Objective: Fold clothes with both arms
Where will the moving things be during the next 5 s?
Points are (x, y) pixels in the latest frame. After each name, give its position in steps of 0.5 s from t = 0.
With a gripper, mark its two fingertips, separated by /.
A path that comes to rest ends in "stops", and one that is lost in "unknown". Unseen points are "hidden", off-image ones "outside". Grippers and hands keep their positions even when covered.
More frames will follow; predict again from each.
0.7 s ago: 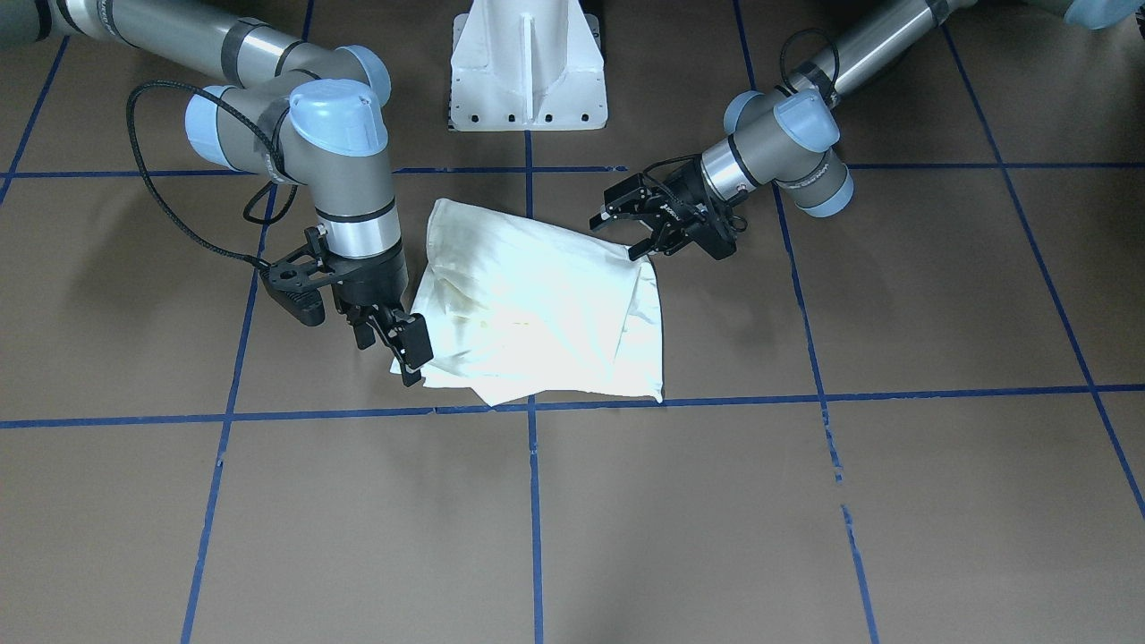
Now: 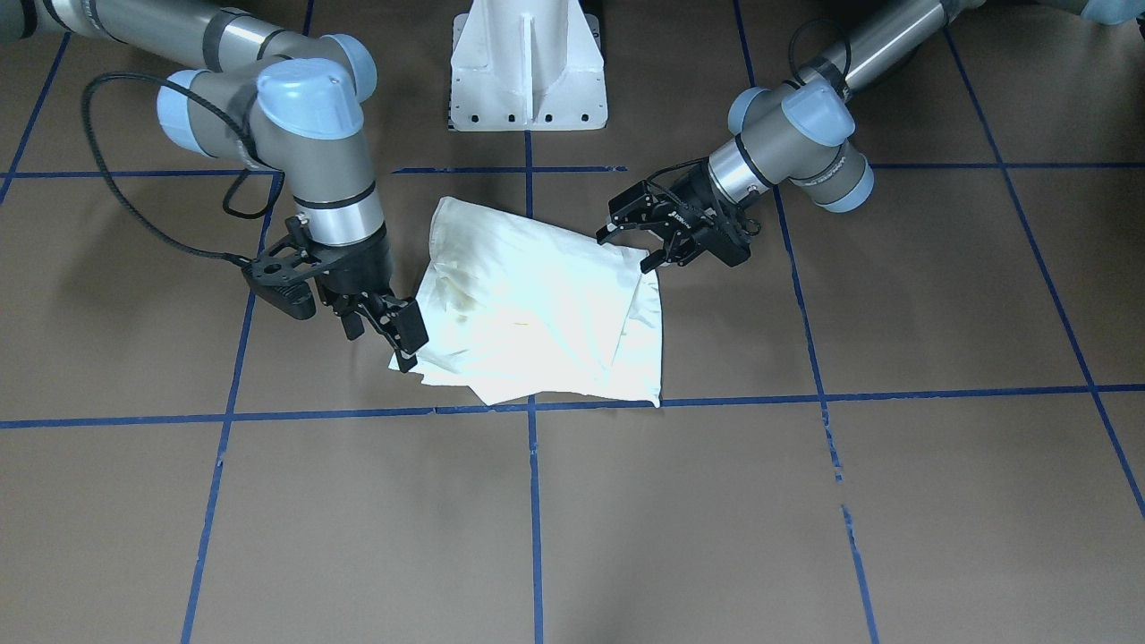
robot's left gripper: (639, 269)/(598, 242) (678, 256)/(622, 227) (793, 254)/(720, 225) (967, 288)/(877, 254) outside/(1112, 311) outside outside outside outside outside outside
robot's right gripper: (408, 368)/(359, 339) (328, 360)/(264, 337) (196, 357)/(115, 344) (48, 332)/outside outside outside outside outside outside outside outside

